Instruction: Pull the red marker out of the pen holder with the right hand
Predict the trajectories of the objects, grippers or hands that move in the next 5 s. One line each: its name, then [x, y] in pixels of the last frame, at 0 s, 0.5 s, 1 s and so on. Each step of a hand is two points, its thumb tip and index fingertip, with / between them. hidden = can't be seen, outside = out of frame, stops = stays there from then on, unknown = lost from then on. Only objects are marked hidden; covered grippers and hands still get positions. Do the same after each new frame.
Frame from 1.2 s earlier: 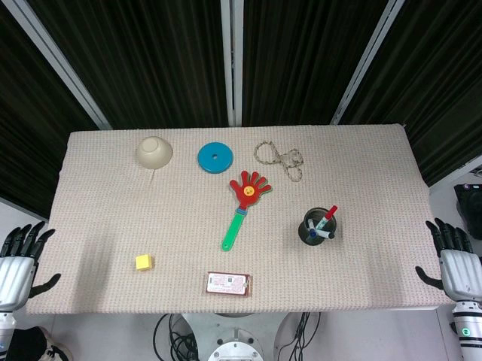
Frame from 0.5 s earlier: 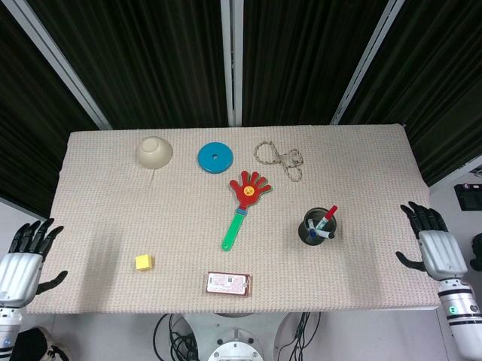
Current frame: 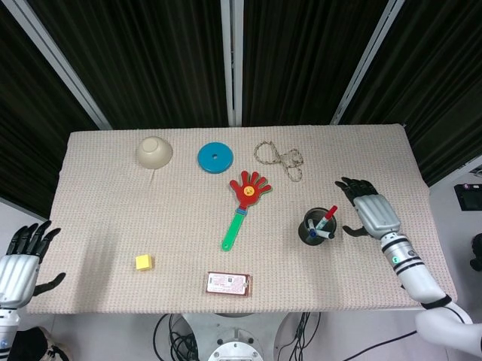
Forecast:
red marker: [322, 223] [322, 223] [322, 223] [322, 223] [323, 224] [324, 222] [324, 217] [339, 209] [364, 198] [360, 217] [360, 232]
blue marker: [312, 228] [312, 228] [312, 228] [312, 228] [312, 228] [311, 226] [314, 218] [320, 218] [325, 226] stops
left robot hand: [65, 274]/[60, 229] [59, 272]/[53, 227] [60, 272]/[54, 227] [59, 273]/[53, 228] [59, 273]/[52, 228] stops
right robot hand: [343, 226]/[335, 182] [332, 229]/[317, 190] [333, 225]/[325, 201] [332, 222]/[327, 208] [333, 221]/[330, 212] [334, 220]/[331, 213] [333, 217]/[330, 211] [346, 212]/[345, 205] [368, 205]/[371, 198] [364, 223]/[365, 217] [366, 249]/[360, 207]

